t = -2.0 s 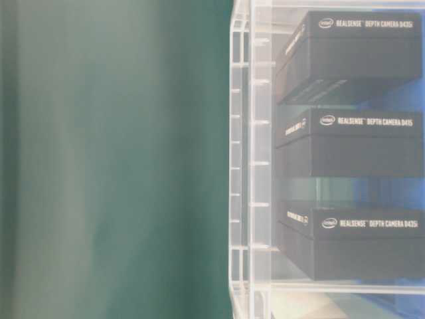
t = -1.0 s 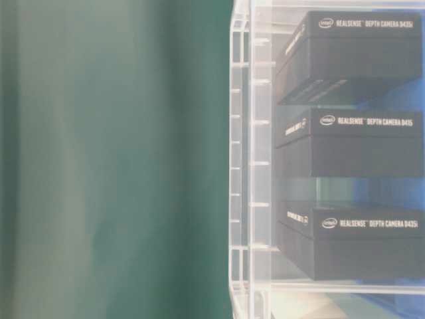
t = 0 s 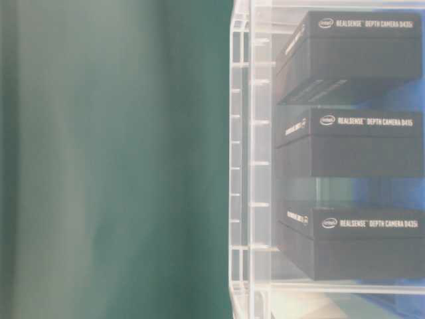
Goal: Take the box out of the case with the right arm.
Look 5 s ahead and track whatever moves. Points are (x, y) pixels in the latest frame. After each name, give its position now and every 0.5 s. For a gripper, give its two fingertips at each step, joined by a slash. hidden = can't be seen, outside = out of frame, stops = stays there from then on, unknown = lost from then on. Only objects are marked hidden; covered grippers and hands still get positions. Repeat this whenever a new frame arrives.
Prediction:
robot's right gripper: outside outside outside outside outside outside outside outside outside (160, 122)/(168, 48) (160, 193)/(173, 117)

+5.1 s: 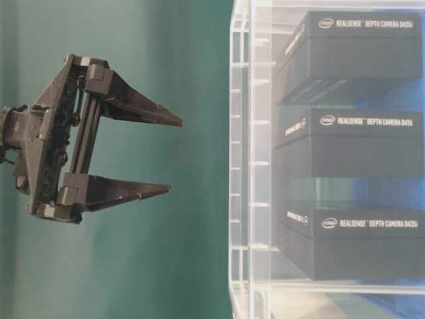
black RealSense D415 box: (347, 144) (347, 144) (347, 144) (347, 144) (347, 144) (347, 144) (347, 144) (347, 144) (347, 144) (345, 144) (317, 147)
robot's right gripper: (160, 194)/(173, 118) (160, 194)/(173, 118) (159, 194)/(172, 117) (160, 194)/(173, 118) (160, 194)/(173, 118) (202, 194)/(209, 117) (256, 192)/(261, 116) (307, 194)/(309, 118) (322, 198)/(325, 122) (324, 182)/(326, 126) (294, 183)/(295, 127)

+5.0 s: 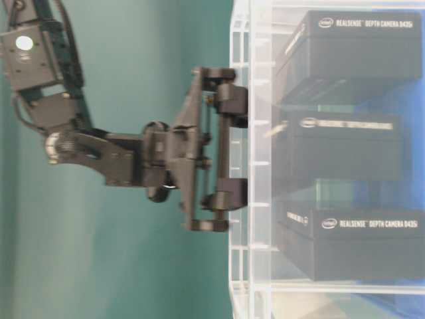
black RealSense D415 box: (328, 146) (222, 147) (139, 139) (125, 132) (126, 132) (127, 132) (127, 132) (126, 133) (111, 135) (85, 116) (82, 102)
robot's right gripper: (301, 184)/(303, 129) (193, 183)/(196, 128) (124, 175)/(128, 119) (109, 168)/(113, 112) (110, 167)/(113, 112) (110, 168)/(114, 112) (110, 168)/(114, 112) (108, 168)/(112, 112) (94, 179)/(100, 114) (60, 182)/(70, 93) (23, 163)/(37, 50)

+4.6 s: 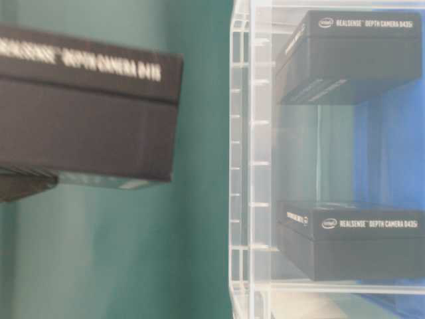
black RealSense D415 box: (78, 110) (83, 100) (89, 91) (197, 92) (368, 106) (406, 115) (409, 126) stops
robot's right gripper: (50, 178)/(61, 83) (23, 164)/(38, 51) (24, 164)/(38, 51) (127, 171)/(129, 56) (415, 187)/(418, 70) outside outside (383, 195)/(392, 37) (195, 189)/(203, 45) (208, 122)/outside outside

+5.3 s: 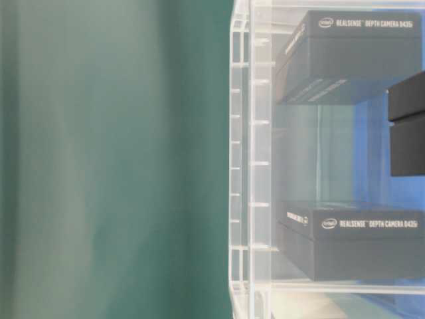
robot's right gripper: outside outside outside outside outside outside (169, 148)/(179, 75) (182, 262)/(199, 185) (187, 276)/(204, 197) (188, 274)/(204, 192) (188, 274)/(204, 192)

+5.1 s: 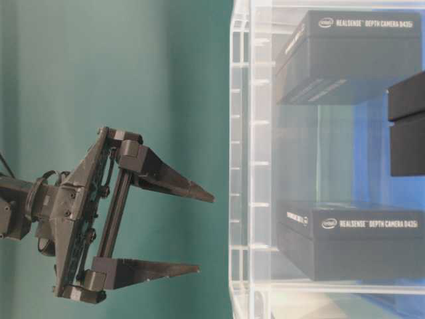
black RealSense D435i box: (349, 239) (349, 239) (349, 239) (349, 239) (349, 238) (349, 237) (349, 236) (319, 236) (288, 237) (163, 224) (127, 219)
robot's right gripper: (188, 274)/(204, 192) (188, 274)/(204, 192) (191, 275)/(207, 193) (250, 274)/(261, 192) (307, 278)/(317, 197) (322, 273)/(330, 192) (325, 271)/(334, 201) (325, 265)/(333, 205) (274, 268)/(282, 209) (155, 254)/(166, 198) (116, 249)/(129, 193)

